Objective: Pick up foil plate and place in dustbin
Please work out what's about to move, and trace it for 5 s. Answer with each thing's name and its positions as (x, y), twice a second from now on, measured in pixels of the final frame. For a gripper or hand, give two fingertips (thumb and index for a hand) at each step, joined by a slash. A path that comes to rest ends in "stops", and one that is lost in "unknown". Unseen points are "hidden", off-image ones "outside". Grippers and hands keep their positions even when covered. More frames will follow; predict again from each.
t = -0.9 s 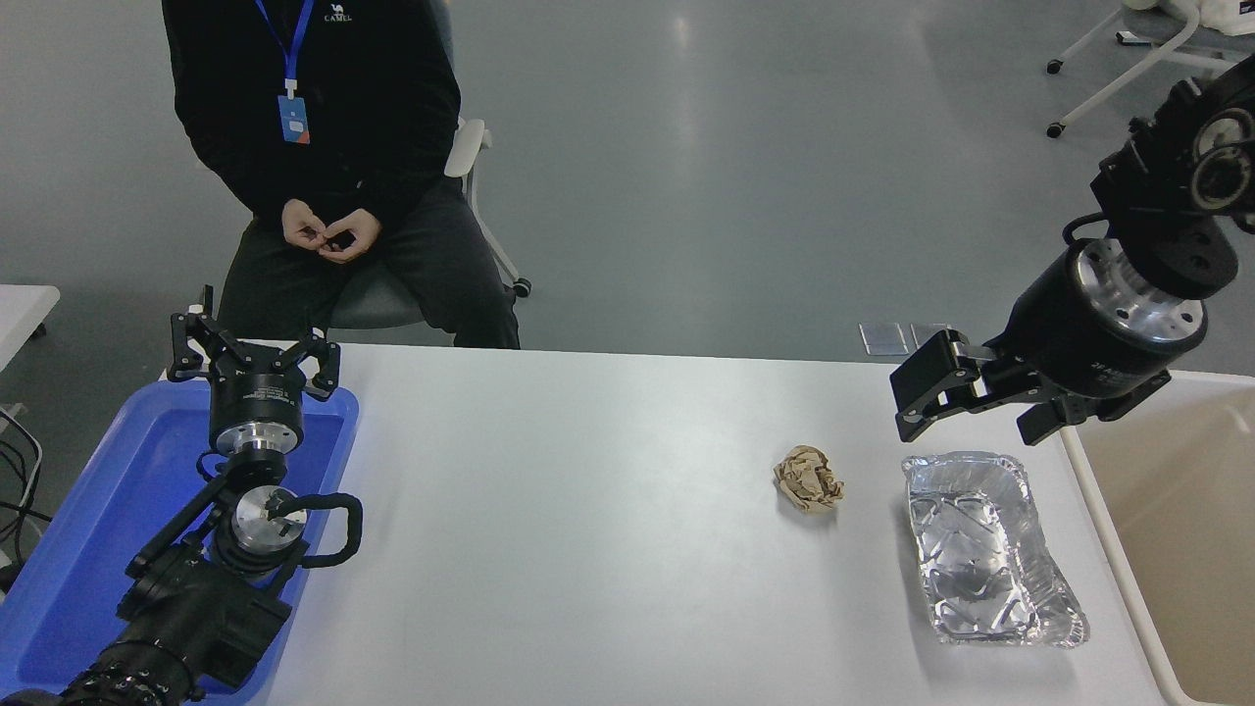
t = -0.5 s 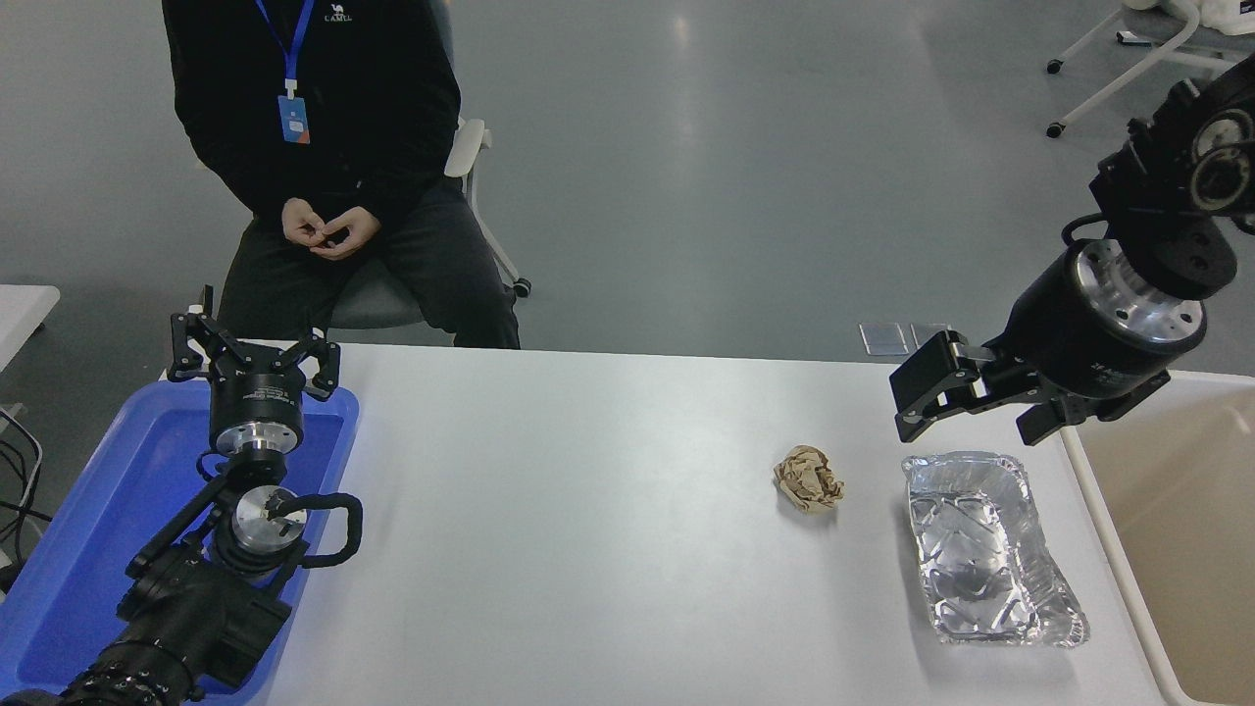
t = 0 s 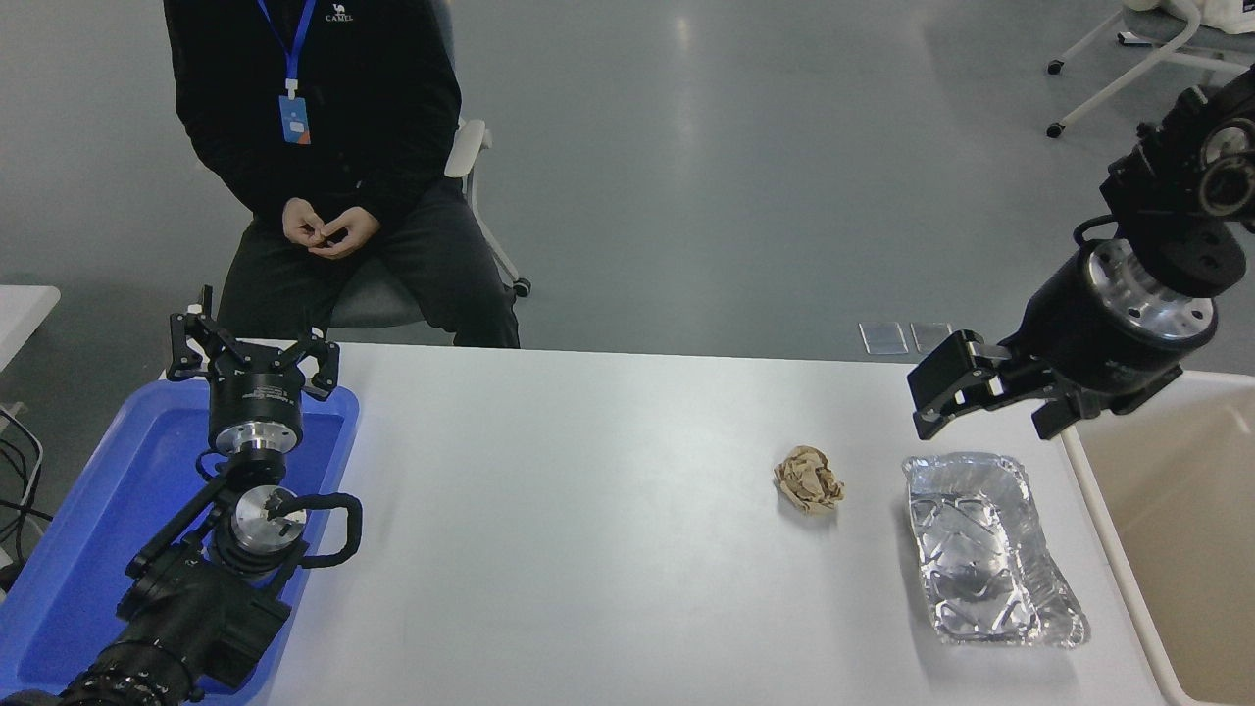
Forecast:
silver foil tray: (984, 547) (984, 547) (984, 547) (984, 547) (984, 547) (986, 547) (994, 549) (1005, 509) (1066, 427) (1145, 331) (1231, 282)
human hand on the left: (322, 227)/(318, 245) (322, 231)/(323, 249) (326, 231)/(325, 250) (325, 229)/(328, 246) (325, 227)/(331, 243) (330, 227)/(337, 243) (331, 226)/(337, 242) (342, 228)/(345, 246) (352, 234)/(354, 250) (370, 222)/(372, 238) (402, 179)/(407, 195)
human hand on the right: (326, 229)/(316, 249) (327, 233)/(318, 253) (332, 233)/(320, 254) (331, 231)/(319, 252) (330, 229)/(318, 249) (336, 227)/(322, 249) (339, 227)/(325, 247) (349, 233)/(337, 251) (360, 238)/(348, 256) (378, 224)/(369, 243) (410, 179)/(405, 197)
robot's right gripper: (933, 424)/(1043, 426) (979, 430)/(1076, 431) (1026, 487)/(1112, 477) (1033, 536)/(1114, 521) (1008, 555)/(1088, 545) (1030, 551)/(1032, 550) (1031, 549)/(1031, 549) (1041, 524)/(1041, 524) (1104, 432)/(1104, 432) (1212, 310)/(1212, 310) outside

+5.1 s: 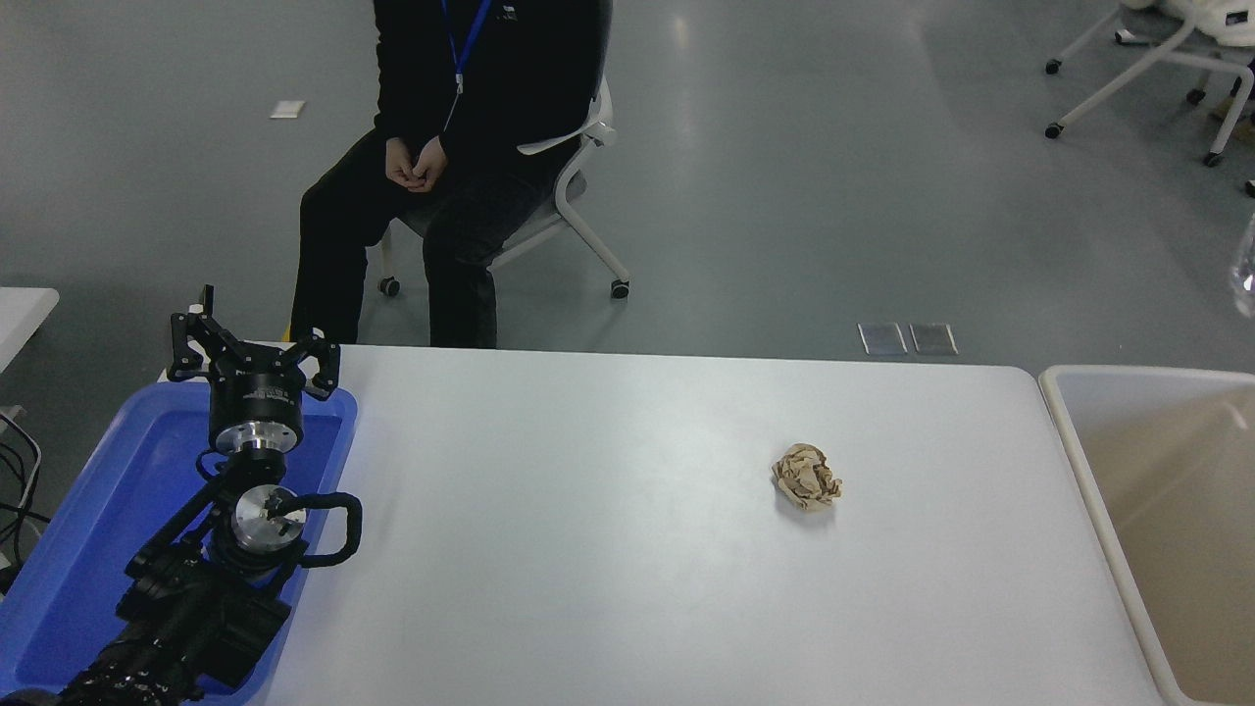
silver foil tray: (1251, 271) hidden (1251, 365) (1236, 466) (1173, 555) hidden hidden hidden hidden hidden hidden
human hand on the left: (410, 169)/(416, 184) (441, 116)/(437, 134) (524, 121)/(524, 139) (661, 107)/(663, 124) (769, 89)/(773, 105) (830, 74)/(834, 91) (860, 71)/(862, 86) (890, 71)/(889, 87) (895, 61)/(892, 78) stops
human hand on the right: (418, 169)/(414, 186) (447, 126)/(441, 140) (532, 126)/(526, 139) (667, 94)/(665, 116) (772, 69)/(772, 94) (830, 51)/(832, 72) (858, 38)/(860, 55) (886, 16)/(887, 32) stops
robot's right gripper: outside outside outside outside outside outside (1224, 314)/(1234, 395) (1116, 263)/(1169, 328) (1040, 278)/(1122, 317) (966, 337)/(1063, 356) (841, 382)/(941, 379)

